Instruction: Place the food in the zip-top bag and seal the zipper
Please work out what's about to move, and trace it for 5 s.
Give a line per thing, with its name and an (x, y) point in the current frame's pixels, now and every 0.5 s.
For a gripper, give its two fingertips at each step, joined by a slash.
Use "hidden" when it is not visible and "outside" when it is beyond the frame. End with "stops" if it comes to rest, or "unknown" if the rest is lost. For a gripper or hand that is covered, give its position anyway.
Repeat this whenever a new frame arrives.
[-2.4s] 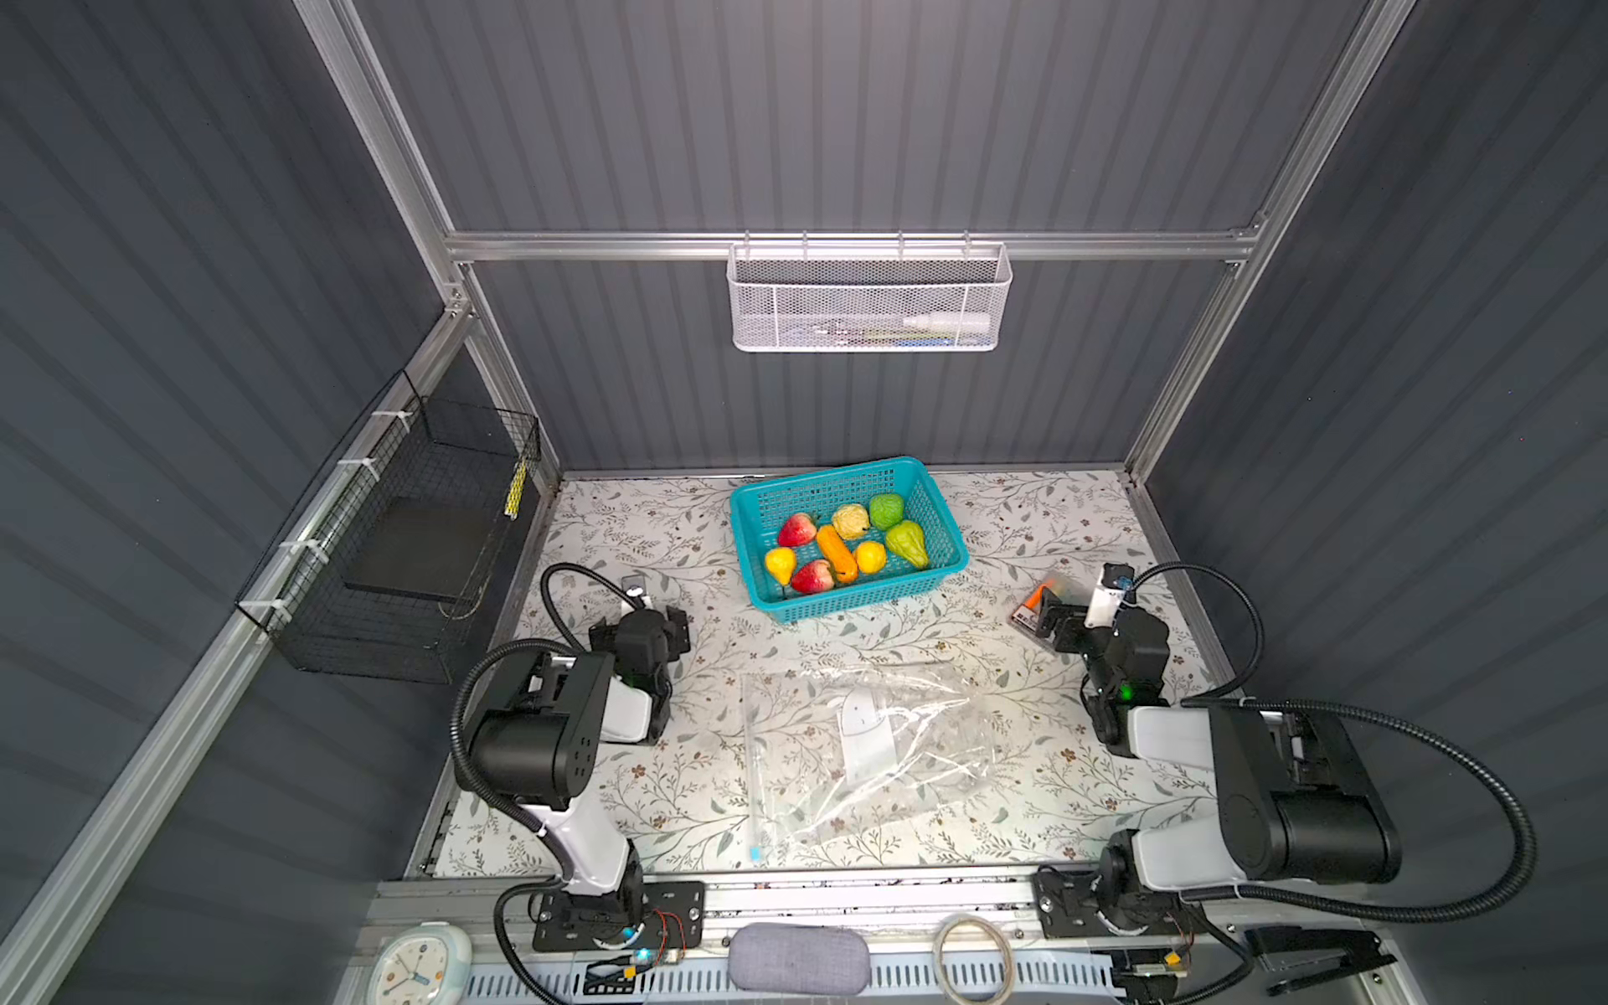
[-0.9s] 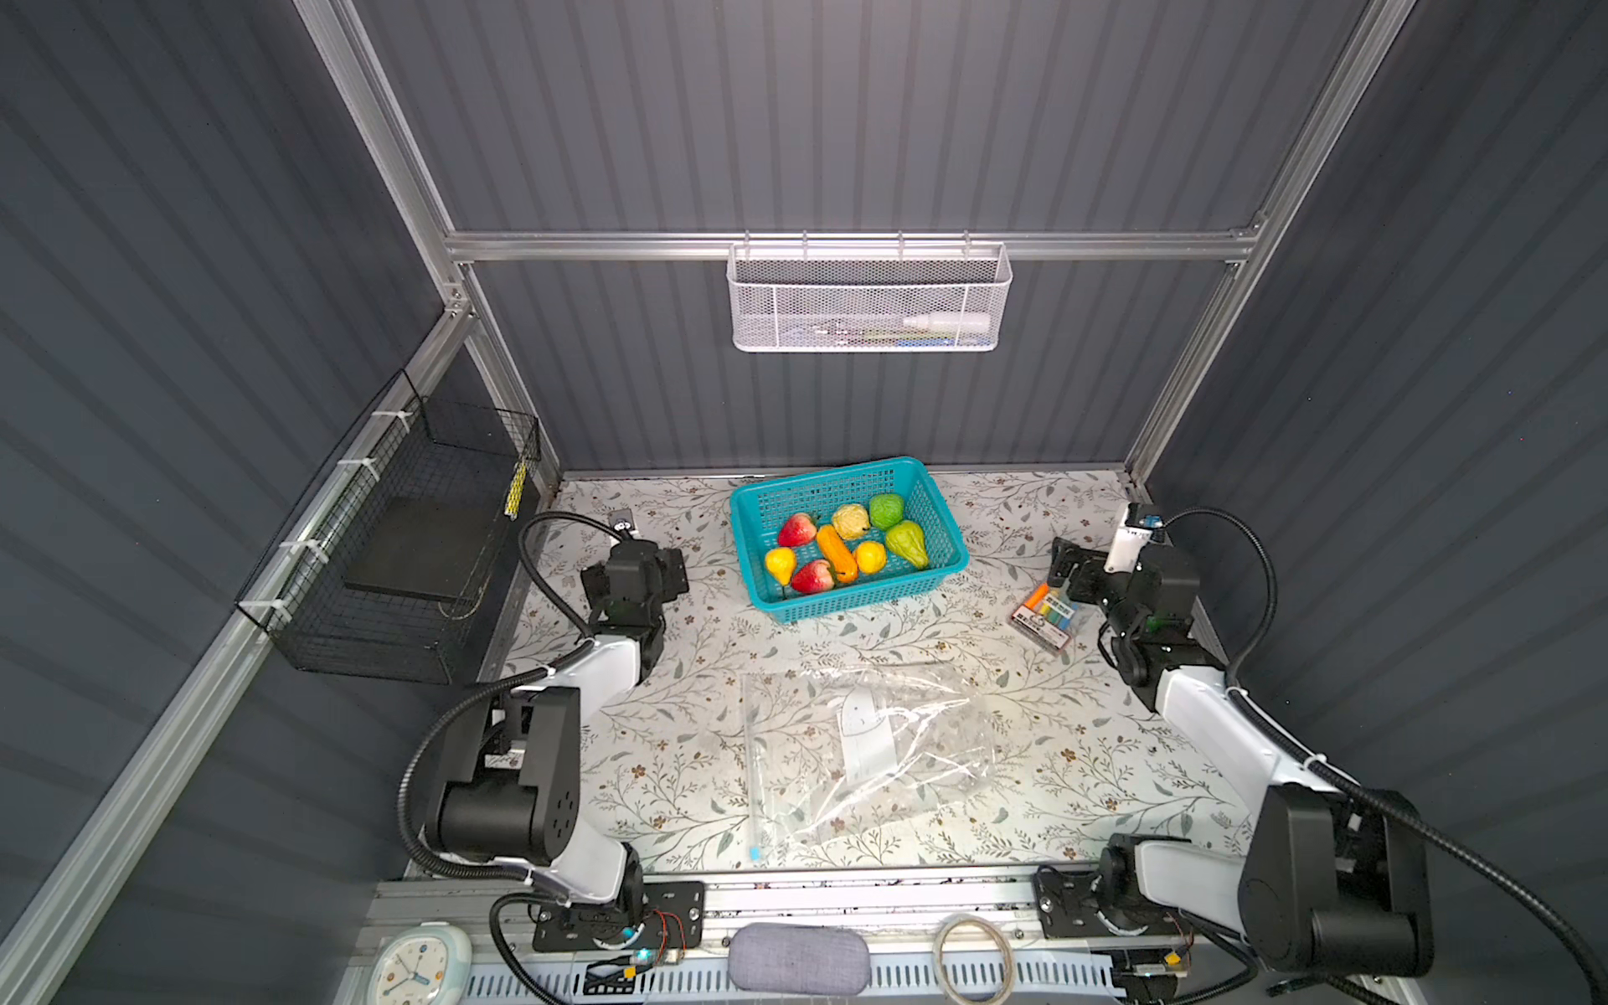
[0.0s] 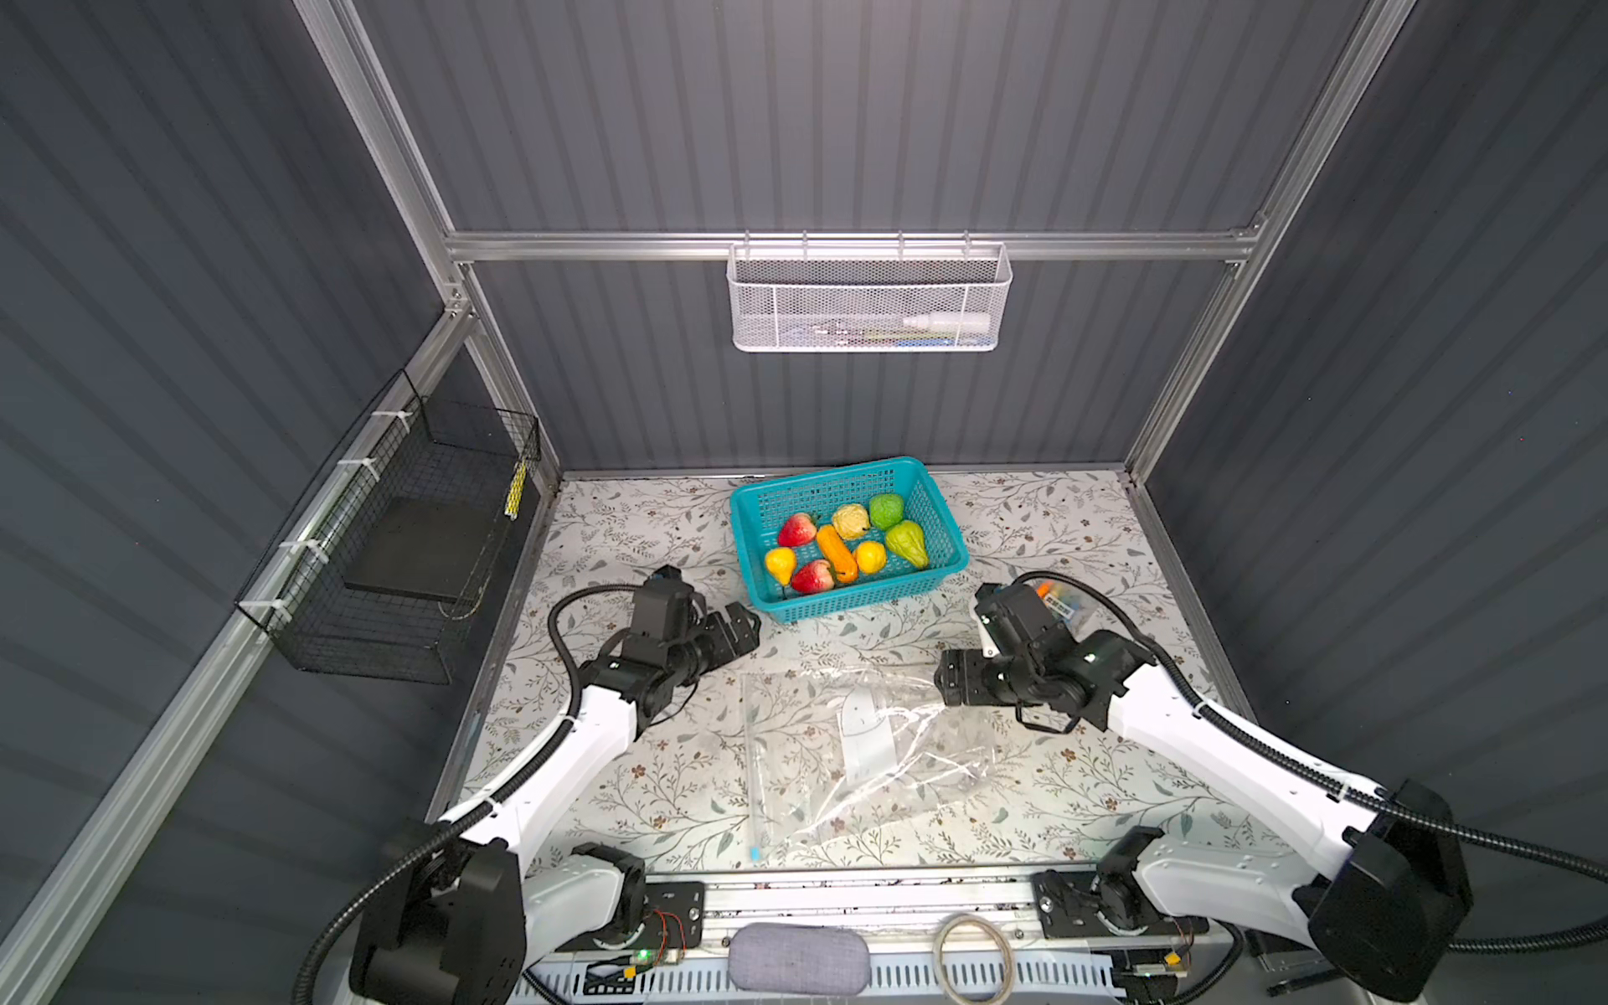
clear zip-top bag: (869, 754) (869, 754) (869, 754) (869, 754) (869, 752) (869, 713) (901, 691) (923, 678) (925, 676) (932, 672) (938, 670)
left gripper: (749, 608)/(759, 633) (748, 673)/(766, 699) (754, 698)/(773, 717) (758, 707)/(774, 724) (769, 717)/(776, 726) (785, 676)/(790, 684) (832, 659)/(835, 667) (857, 652)/(859, 660) (859, 651)/(862, 658) (871, 637)/(873, 658) (870, 644)/(873, 664)
right gripper: (940, 661)/(940, 691) (922, 686)/(924, 715) (916, 689)/(918, 717) (913, 686)/(915, 714) (912, 688)/(914, 714) (906, 666)/(909, 691) (881, 680)/(898, 710) (857, 696)/(879, 729) (856, 689)/(869, 724) (869, 685)/(869, 720) (874, 683)/(875, 715)

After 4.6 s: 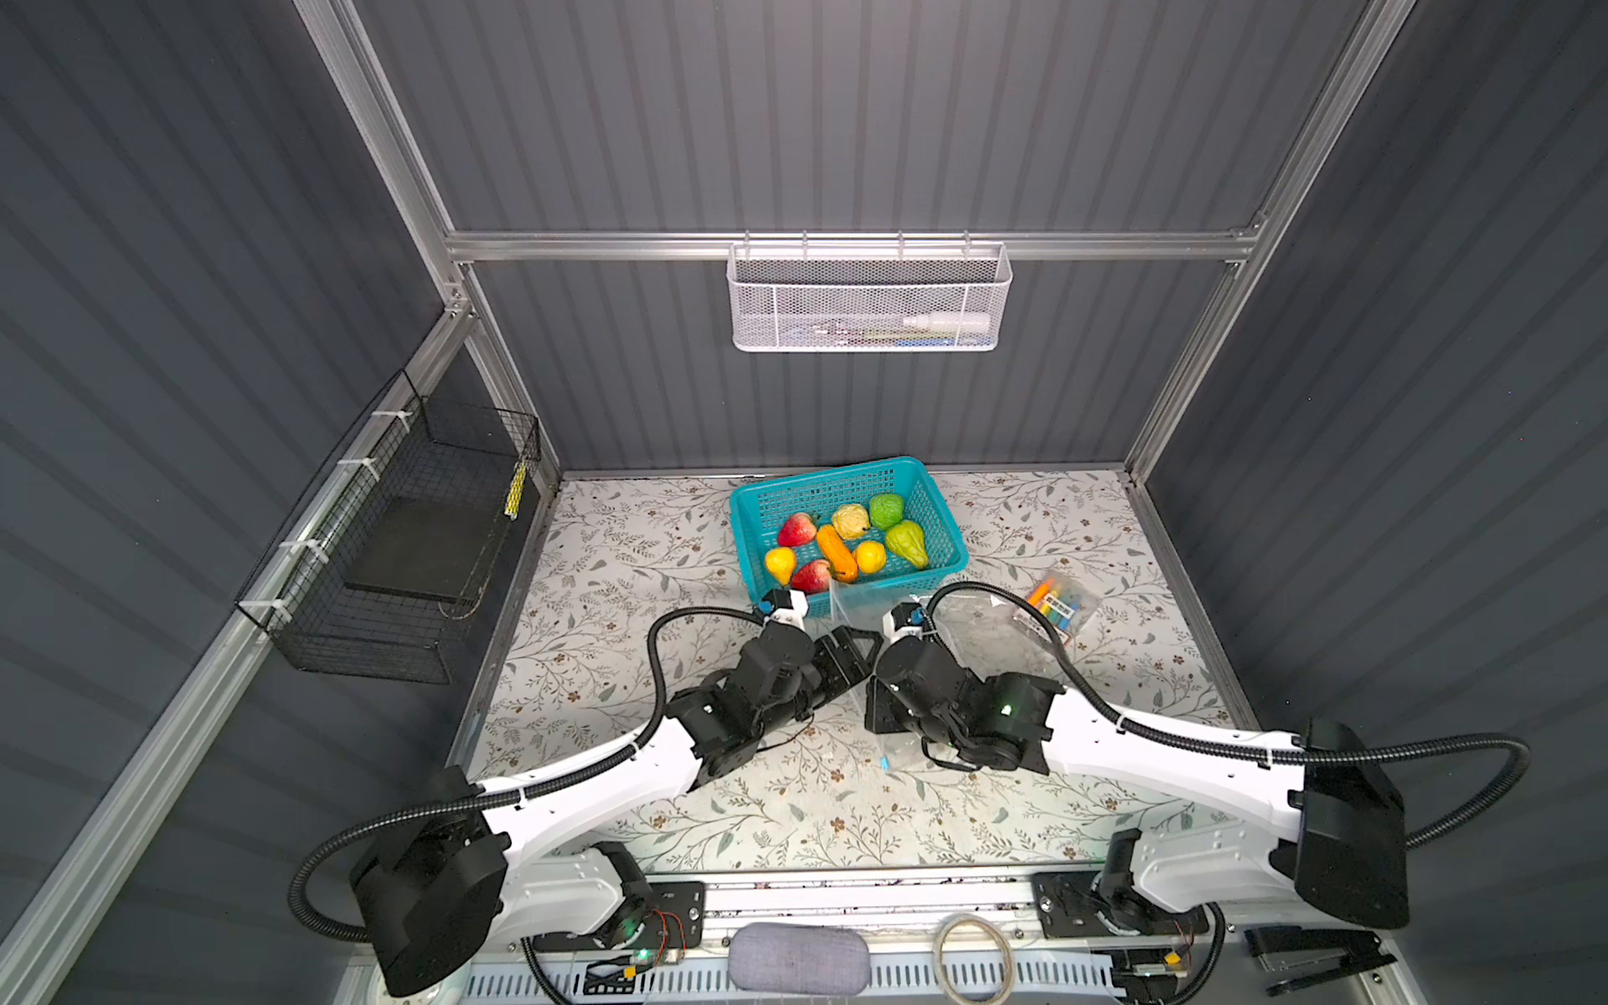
clear zip-top bag: (935, 671) (939, 669) (941, 668) (936, 668) (894, 632) (758, 583) (736, 596) (734, 611) (713, 613) (691, 615) (686, 616)
left gripper: (874, 633)/(877, 658) (869, 648)/(871, 666) (863, 658)/(866, 670) (860, 658)/(865, 669) (849, 614)/(852, 624) (775, 547)/(778, 559) (751, 573)/(755, 584) (753, 608)/(755, 618) (745, 602)/(747, 612) (737, 596)/(740, 606) (732, 595)/(734, 606)
right gripper: (872, 683)/(869, 719) (875, 683)/(877, 714) (878, 684)/(883, 709) (881, 686)/(886, 702) (912, 634)/(915, 647) (803, 591)/(808, 603) (785, 605)/(788, 620) (805, 608)/(808, 627) (814, 587)/(821, 607) (823, 566)/(835, 588) (833, 576)/(841, 596)

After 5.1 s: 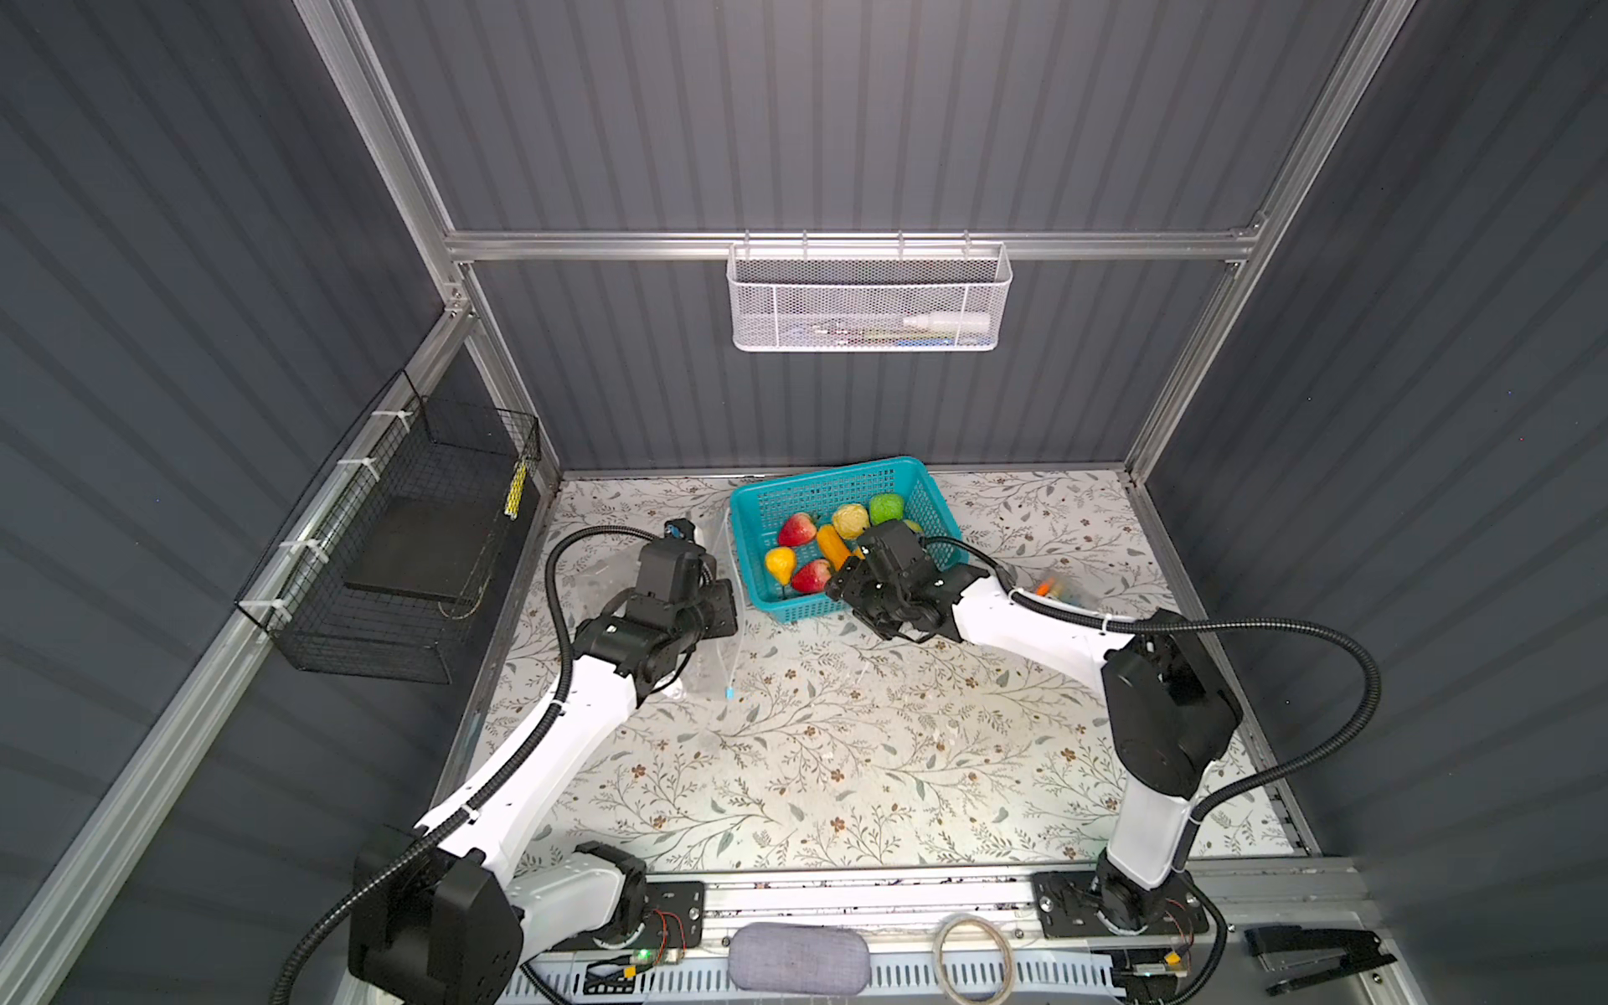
clear zip-top bag: (686, 616) (683, 616) (683, 616) (681, 618) (686, 623) (695, 630) (702, 641) (705, 649) stops
teal plastic basket: (849, 535) (847, 540) (867, 585) (893, 630) (920, 645) stops
red-yellow peach: (812, 578) (817, 583) (859, 636) (909, 683) (950, 695) (952, 696) (952, 696) (951, 697) (947, 698) (945, 696) (957, 661)
red-yellow peach: (796, 530) (794, 538) (807, 600) (837, 669) (867, 706) stops
yellow lemon: (781, 565) (781, 573) (817, 638) (873, 702) (926, 725) stops
long orange carrot: (837, 553) (837, 558) (859, 600) (887, 645) (908, 662) stops
pale yellow round fruit: (852, 523) (849, 525) (852, 563) (861, 610) (876, 636) stops
small yellow-orange fruit: (869, 558) (869, 558) (887, 588) (906, 623) (916, 633) stops
round green fruit: (887, 510) (884, 513) (874, 538) (872, 575) (867, 599) stops
green pear: hidden hidden (914, 558) (917, 586) stops
left gripper: (731, 595)/(734, 606) (729, 595)/(731, 606) (726, 598)/(729, 608) (726, 600)/(729, 610) (733, 600)/(736, 611) (743, 603)/(746, 613) (753, 614)/(755, 621) (759, 621)/(759, 629) (766, 623)/(766, 631) stops
right gripper: (834, 578)/(842, 598) (849, 585)/(854, 598) (912, 613)/(920, 623) (952, 639)/(962, 644) (973, 634)/(986, 636) (947, 614)/(962, 650) (932, 659)/(956, 682) (924, 687)/(965, 694) (922, 688)/(967, 696) (925, 688)/(965, 693) (940, 646)/(970, 658)

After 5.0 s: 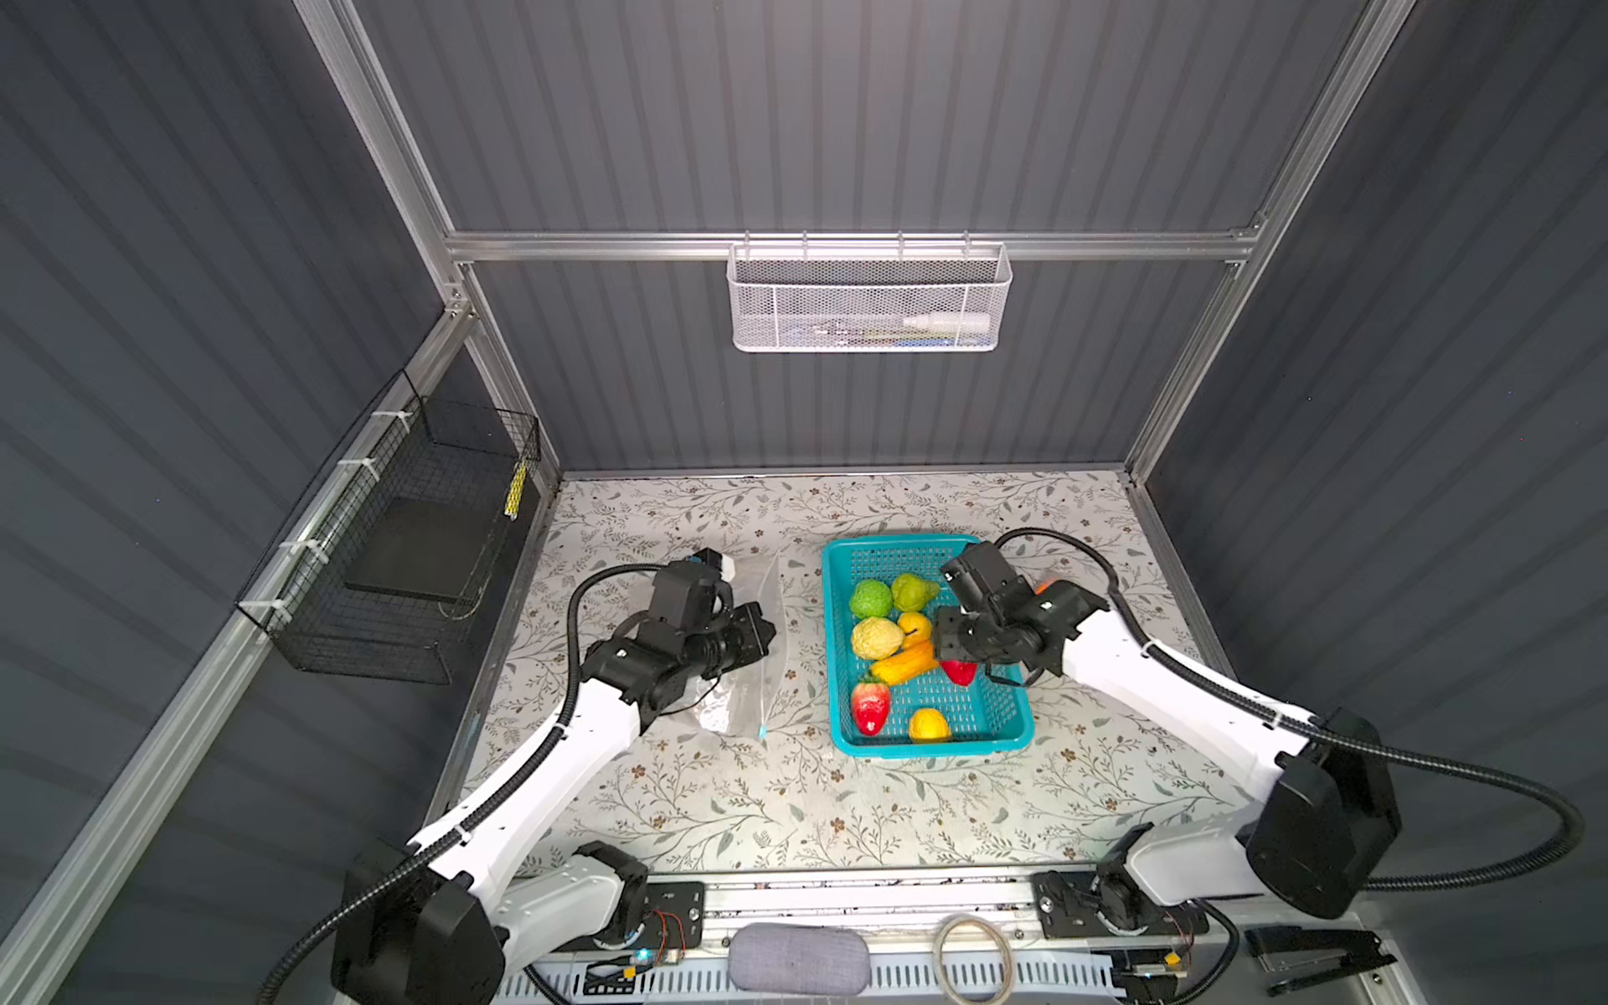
clear zip-top bag: (716, 653) (746, 653) (751, 648) (749, 648) (757, 648) (757, 646) (756, 646) (751, 646) (746, 646) stops
red-yellow peach: (957, 661) (887, 633) (819, 628) (812, 626) (826, 624) (831, 635) (804, 646) (699, 701) (691, 703) (683, 705) (678, 709)
left gripper: (774, 626)/(774, 633) (804, 626)/(804, 633) (807, 623)/(807, 631) (804, 623)/(804, 631) (810, 621)/(810, 629) (816, 611)/(816, 618) (817, 606)/(817, 613) (812, 603)/(812, 611) (807, 606)/(807, 613) stops
right gripper: (940, 646)/(970, 658) (867, 606)/(877, 636) (799, 600)/(814, 628) (791, 598)/(807, 626) (806, 596)/(819, 626) (815, 610)/(826, 638) (814, 603)/(822, 641) (817, 595)/(827, 633) (892, 595)/(904, 633) (907, 668)/(932, 693) (907, 720)/(953, 724)

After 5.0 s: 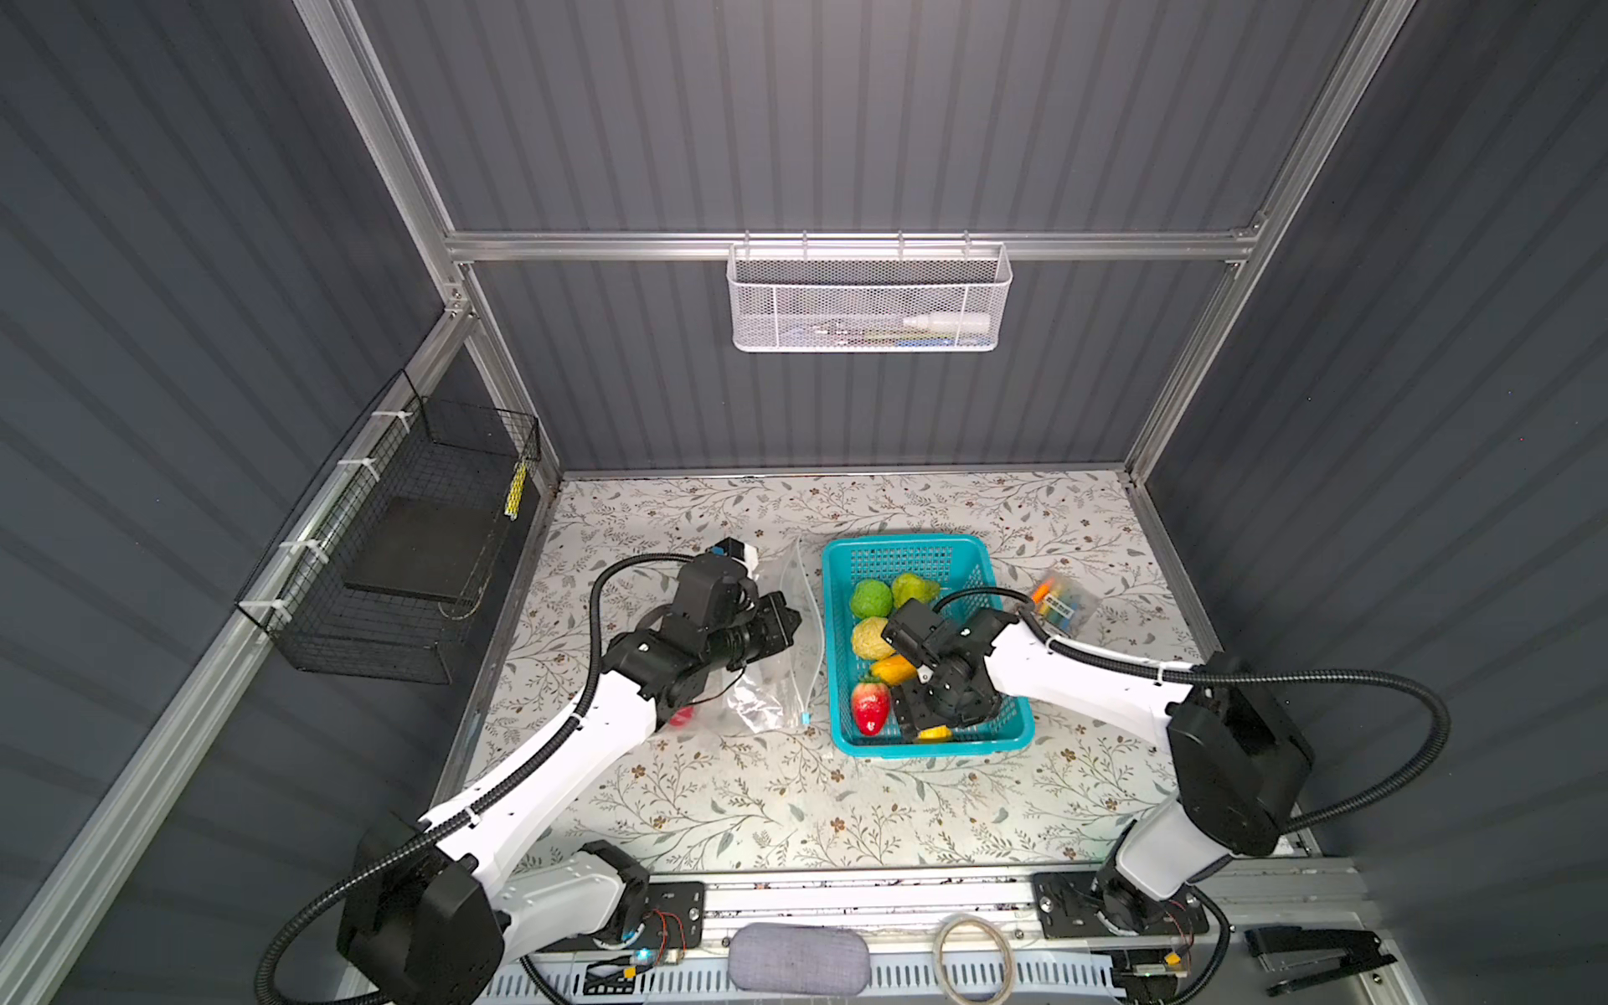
red-yellow peach: (678, 709) (677, 709) (676, 709) (676, 709) (677, 708) (682, 706) (686, 706) (690, 706) (701, 706) (700, 702) (700, 733)
yellow lemon: (930, 726) (932, 726) (935, 726) hidden (844, 605) (809, 599) (807, 600) (814, 610) (818, 623) (781, 638) (729, 689)
right gripper: (907, 719)/(952, 724) (912, 727)/(955, 726) (916, 717)/(950, 719) (898, 637)/(912, 664) (822, 594)/(844, 622) (786, 587)/(809, 617) (784, 588)/(804, 618) (793, 597)/(812, 627) (802, 613)/(818, 641) (790, 622)/(807, 657) (797, 613)/(820, 653)

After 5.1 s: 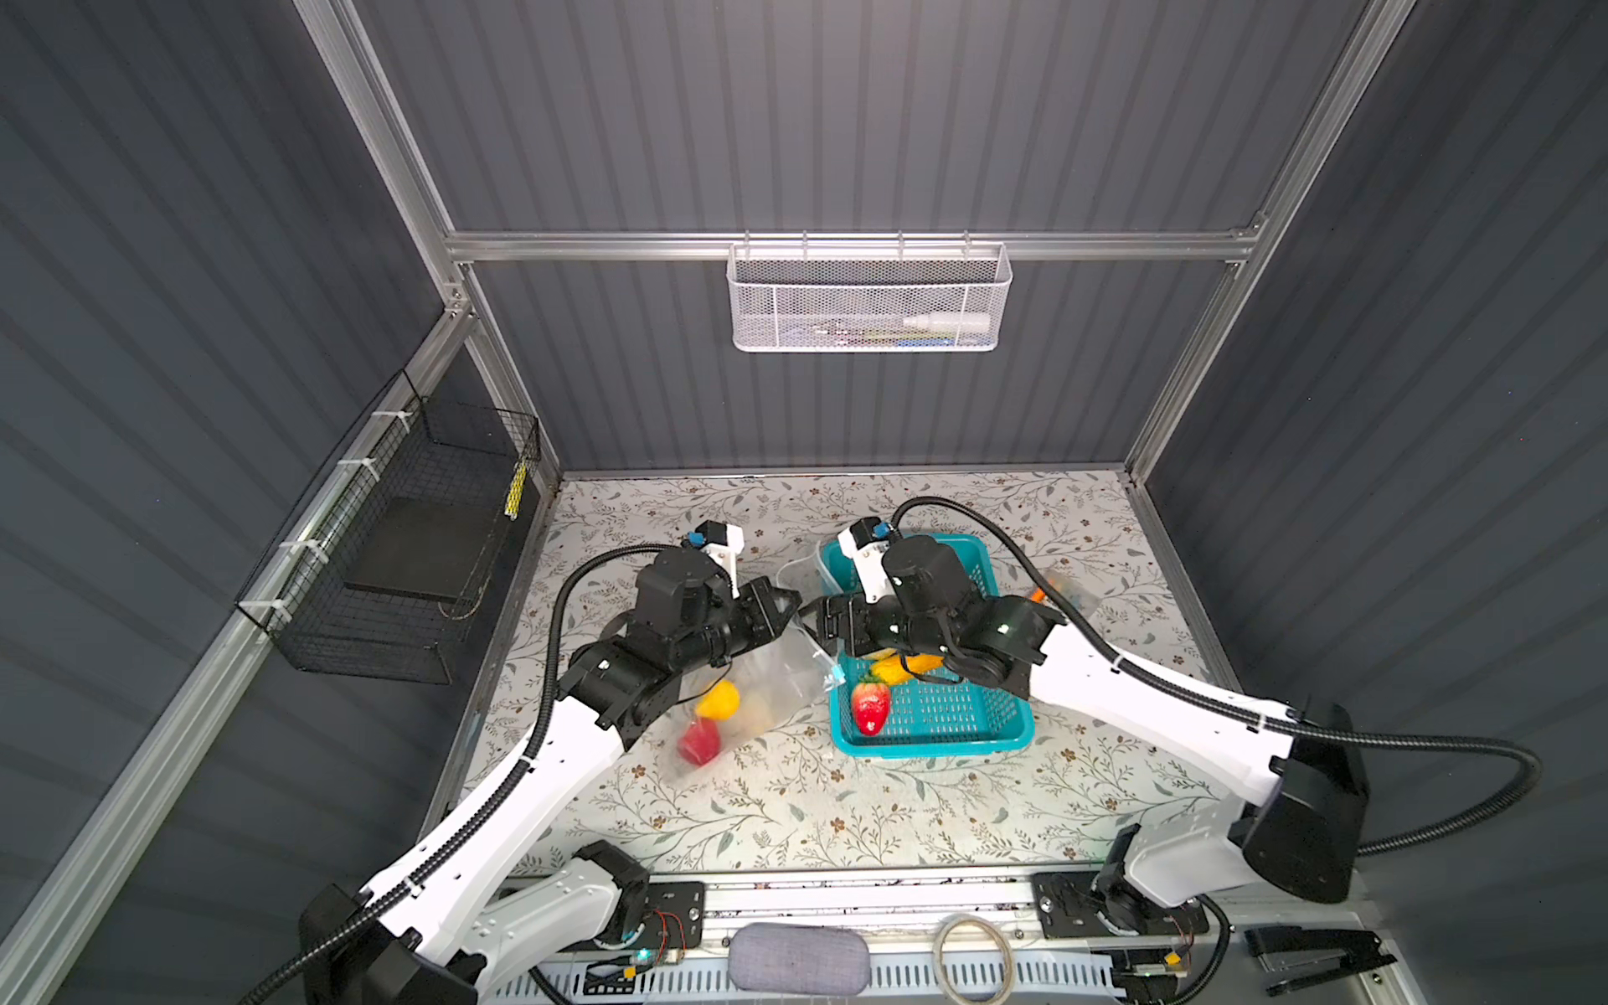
red-yellow peach: (869, 709) (869, 709) (869, 709) (877, 712) (889, 715) (894, 716) (901, 678) (909, 627) (844, 595) (808, 604) (812, 618)
right gripper: (799, 611)/(824, 651) (844, 634)/(863, 672) (867, 681)/(888, 706) (859, 705)/(897, 713) (867, 714)/(910, 715) (873, 720)/(914, 718) (883, 679)/(913, 690) (894, 622)/(912, 651) (817, 592)/(846, 625) (785, 604)/(814, 634) (789, 618)/(817, 646)

